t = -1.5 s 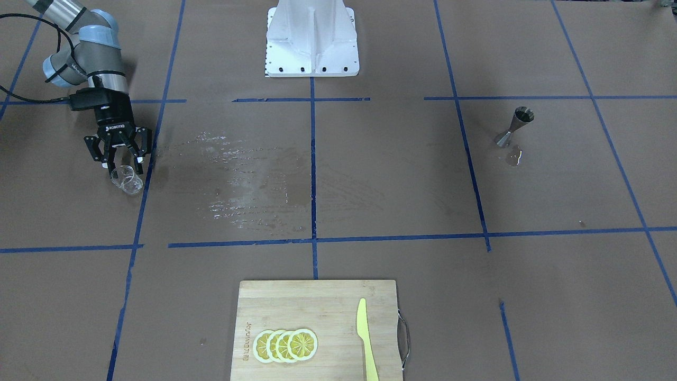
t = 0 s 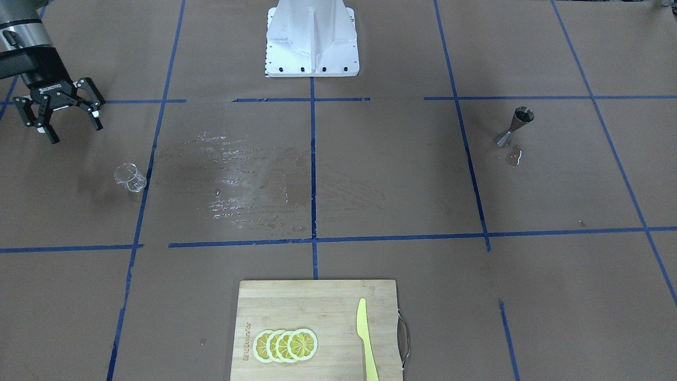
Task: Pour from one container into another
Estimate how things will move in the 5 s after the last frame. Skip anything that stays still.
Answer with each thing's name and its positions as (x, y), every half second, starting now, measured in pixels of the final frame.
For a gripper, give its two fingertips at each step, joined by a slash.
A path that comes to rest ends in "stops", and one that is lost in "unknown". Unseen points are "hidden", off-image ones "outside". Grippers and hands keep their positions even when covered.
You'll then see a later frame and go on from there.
robot's right gripper: (99, 136)/(58, 149) (13, 151)/outside outside outside outside outside outside outside outside outside outside

